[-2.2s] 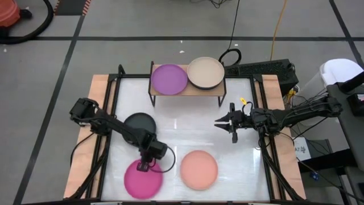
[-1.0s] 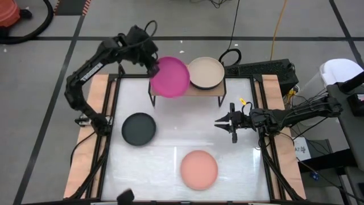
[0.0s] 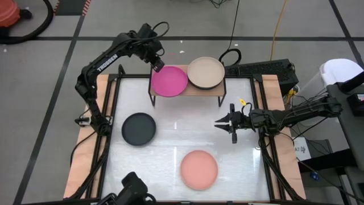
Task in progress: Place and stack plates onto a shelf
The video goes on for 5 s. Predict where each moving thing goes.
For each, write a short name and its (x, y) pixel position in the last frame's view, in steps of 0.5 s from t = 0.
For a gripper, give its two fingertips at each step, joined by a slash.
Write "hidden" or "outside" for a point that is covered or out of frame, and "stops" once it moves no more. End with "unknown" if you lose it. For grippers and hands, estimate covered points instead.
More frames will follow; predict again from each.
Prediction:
light pink plate: (199, 170) (199, 170) (199, 170) (199, 170) (199, 170) (199, 170) (199, 170) (199, 169) (199, 165) (200, 161) (194, 135)
robot's left gripper: (158, 61)/(160, 64) (148, 47)/(151, 50) (161, 86)/(162, 91) (166, 103)/(166, 108) (168, 101)/(169, 106) stops
robot's right gripper: (214, 125)/(214, 122) (215, 125)/(214, 122) (215, 126)/(214, 123) (210, 131)/(210, 128) (202, 136)/(202, 133) (198, 144)/(198, 141) (200, 153)/(199, 149) (199, 152)/(199, 147) (200, 154)/(200, 149) (199, 149)/(199, 149) (197, 112)/(197, 112)

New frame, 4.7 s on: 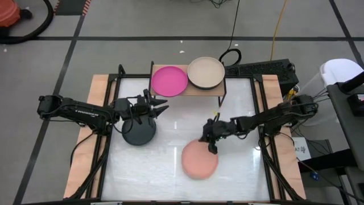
light pink plate: (200, 159) (190, 118) (177, 91) (167, 76) (169, 82) stops
dark green plate: (139, 129) (139, 129) (139, 129) (139, 129) (139, 129) (139, 129) (139, 129) (139, 129) (139, 129) (141, 129) (148, 130)
robot's left gripper: (168, 101)/(169, 106) (165, 100)/(166, 105) (157, 102)/(158, 108) (158, 105)/(158, 110) (158, 105)/(159, 111) (160, 107)/(161, 112) (157, 123)/(159, 127) (161, 131)/(163, 135) (155, 135)/(158, 138) (149, 139)/(152, 143) (150, 140)/(150, 140)
robot's right gripper: (198, 140)/(198, 140) (198, 100)/(198, 100) (186, 76)/(187, 76) (178, 64)/(178, 64) (179, 65)/(181, 63) (194, 96)/(195, 93) (210, 120)/(211, 116) (213, 121)/(213, 118) stops

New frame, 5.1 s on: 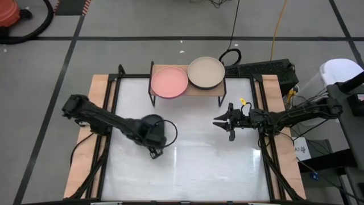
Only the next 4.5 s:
dark green plate: (149, 130) (161, 100) (171, 77) (170, 78) (170, 80) stops
robot's left gripper: (154, 142)/(154, 142) (171, 99)/(171, 99) (172, 91)/(173, 93) (169, 90)/(171, 98) (158, 101)/(158, 106) (141, 105)/(141, 110) (143, 112)/(143, 116) (144, 117)/(144, 121) stops
robot's right gripper: (213, 122)/(213, 119) (213, 122)/(213, 119) (213, 123)/(213, 119) (215, 125)/(215, 121) (224, 120)/(224, 117) (226, 120)/(226, 116) (228, 120)/(228, 117) (226, 122)/(226, 119) stops

